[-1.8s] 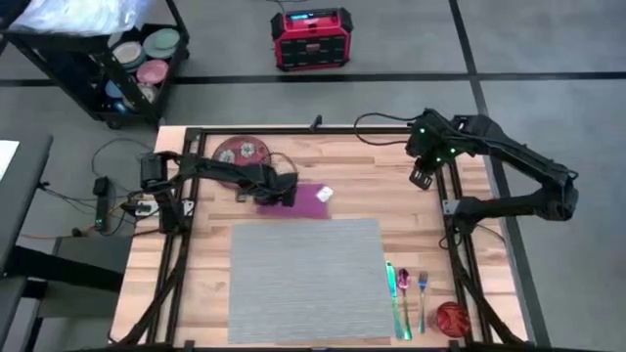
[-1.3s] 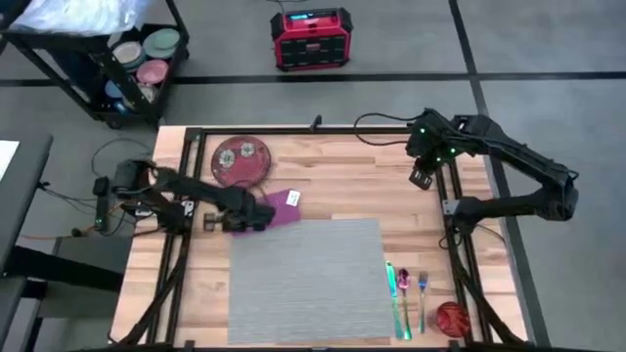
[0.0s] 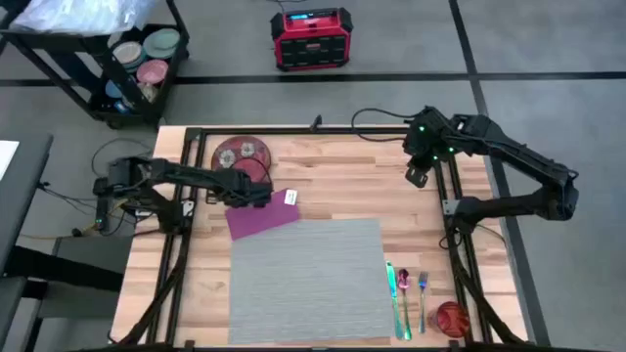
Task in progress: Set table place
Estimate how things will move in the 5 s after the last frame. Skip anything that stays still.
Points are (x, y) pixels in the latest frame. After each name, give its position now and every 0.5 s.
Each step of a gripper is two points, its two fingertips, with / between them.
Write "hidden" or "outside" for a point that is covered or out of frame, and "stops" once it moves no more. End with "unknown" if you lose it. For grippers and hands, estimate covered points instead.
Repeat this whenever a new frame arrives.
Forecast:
purple napkin: (261, 215) (259, 226) (258, 233) (258, 234) (258, 234) (259, 250) stops
left gripper: (261, 202)/(262, 198) (258, 228)/(259, 224) (253, 245)/(255, 241) (255, 242)/(257, 238) (262, 242)/(264, 239) (263, 266)/(265, 262) (264, 273)/(267, 270) (265, 273)/(268, 270) (266, 272)/(269, 269) (251, 287)/(254, 284) (237, 304)/(240, 301)
right gripper: (411, 182)/(416, 185) (412, 183)/(417, 186) (413, 184)/(418, 187) (412, 183)/(417, 186) (412, 183)/(417, 186) (413, 184)/(417, 187) (409, 184)/(416, 188) (376, 194)/(397, 200) (335, 207)/(373, 214) (311, 217)/(341, 217) (287, 215)/(308, 217)

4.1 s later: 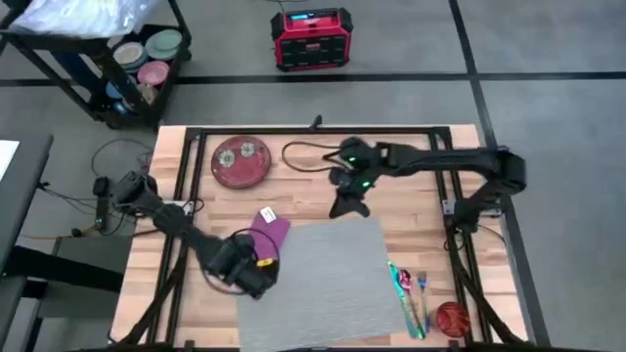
purple napkin: (260, 250) (260, 250) (260, 250) (260, 250) (259, 250) (258, 250) (259, 250) (264, 256) (271, 268) (277, 275) (278, 269)
left gripper: (262, 274)/(265, 271) (248, 291)/(251, 288) (236, 305)/(239, 302) (236, 306)/(239, 303) (236, 305)/(239, 303) (236, 305)/(239, 302) (235, 303)/(238, 300) (235, 301)/(238, 298) (235, 298)/(238, 295) (236, 295)/(239, 292) (242, 290)/(245, 287)
right gripper: (330, 218)/(368, 217) (306, 216)/(335, 217) (287, 217)/(308, 221) (286, 220)/(304, 227) (282, 224)/(300, 231) (280, 226)/(298, 233) (282, 226)/(296, 231) (289, 235)/(301, 238) (300, 251)/(308, 252) (309, 262)/(315, 262) (314, 258)/(319, 256)

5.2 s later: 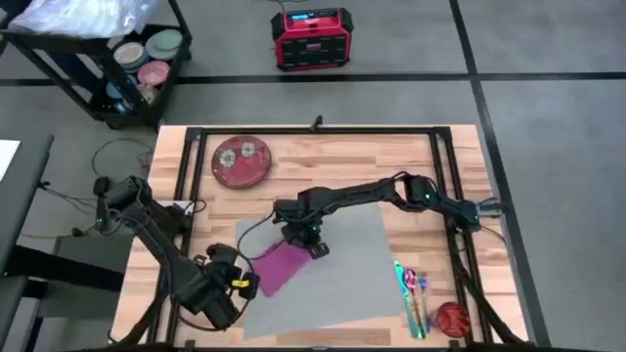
purple napkin: (279, 266) (280, 263) (281, 260) (281, 259) (281, 258) (281, 254) (281, 253) (285, 263) (289, 274) stops
gray placemat: (316, 269) (316, 269) (316, 269) (315, 269) (314, 269) (313, 268) (313, 266) (320, 260) (326, 255) (328, 250) (327, 247)
iridescent knife: (405, 298) (405, 298) (405, 298) (405, 298) (405, 298) (405, 298) (406, 298) (414, 296) (421, 293) stops
iridescent spoon: (415, 302) (415, 302) (415, 302) (415, 302) (415, 302) (415, 302) (416, 302) (421, 301) (425, 300) stops
left gripper: (245, 287)/(247, 285) (251, 288)/(254, 285) (258, 288)/(261, 285) (261, 288)/(264, 285) (262, 285)/(265, 282) (266, 280)/(268, 277) (269, 277)/(272, 274) (273, 285)/(276, 282) (278, 293)/(281, 290) (272, 284)/(274, 281) (258, 263)/(261, 259)
right gripper: (316, 256)/(321, 254) (314, 242)/(319, 241) (312, 228)/(317, 227) (314, 225)/(318, 225) (316, 227)/(320, 227) (315, 223)/(320, 223) (314, 220)/(319, 220) (314, 215)/(319, 215) (314, 209)/(319, 209) (311, 206)/(316, 207) (307, 205)/(312, 206)

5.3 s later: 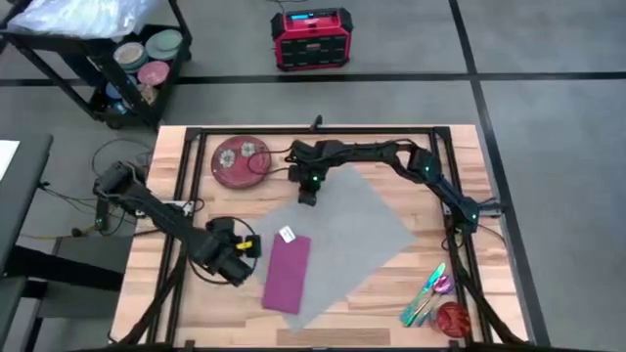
purple napkin: (287, 274) (288, 277) (286, 275) (274, 266) (263, 258) (261, 260) (256, 268) (252, 275) stops
gray placemat: (326, 244) (326, 245) (325, 247) (319, 243) (314, 239) (311, 242) (308, 252) (304, 261) stops
left gripper: (250, 250)/(252, 246) (252, 257)/(254, 253) (251, 253)/(252, 250) (245, 243)/(247, 239) (242, 231)/(244, 227) (245, 227)/(247, 223) (249, 224)/(251, 220) (253, 222)/(255, 218) (253, 230)/(257, 221) (229, 255)/(238, 245) (223, 261)/(232, 251)
right gripper: (304, 204)/(309, 205) (303, 207)/(308, 208) (305, 212)/(310, 213) (308, 219)/(313, 220) (312, 213)/(316, 213) (315, 206)/(320, 207) (318, 215)/(323, 215) (320, 223)/(325, 224) (315, 200)/(343, 200) (304, 207)/(339, 201) (296, 219)/(325, 215)

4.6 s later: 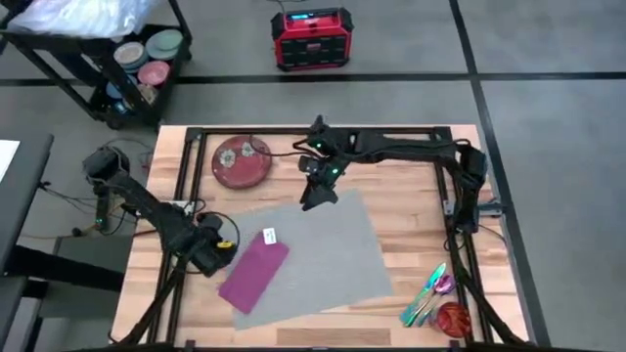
purple napkin: (253, 274) (253, 274) (253, 274) (254, 274) (255, 276) (255, 276) (256, 276) (258, 272) (261, 265) (264, 260) (264, 258)
right gripper: (302, 210)/(336, 202) (294, 222)/(323, 219) (286, 233)/(309, 235) (282, 242)/(302, 245) (283, 246)/(300, 248) (282, 248)/(299, 249) (284, 251)/(300, 254) (286, 249)/(300, 252) (289, 242)/(300, 246) (291, 236)/(300, 238) (296, 226)/(304, 228)

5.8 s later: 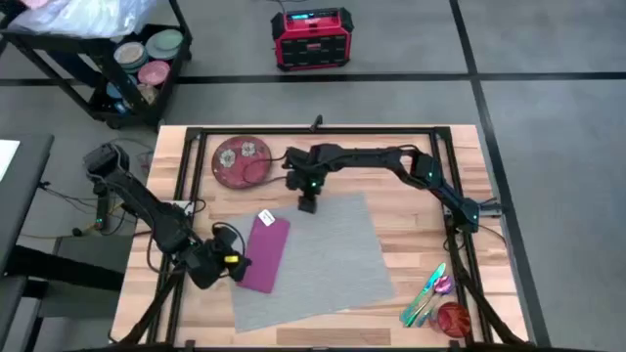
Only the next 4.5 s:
left gripper: (237, 275)/(248, 261) (243, 269)/(250, 260) (248, 273)/(252, 268) (252, 274)/(255, 271) (252, 273)/(255, 270) (251, 274)/(254, 271) (252, 274)/(255, 271) (251, 271)/(254, 268) stops
right gripper: (303, 211)/(309, 212) (314, 217)/(319, 217) (318, 217)/(323, 217) stops

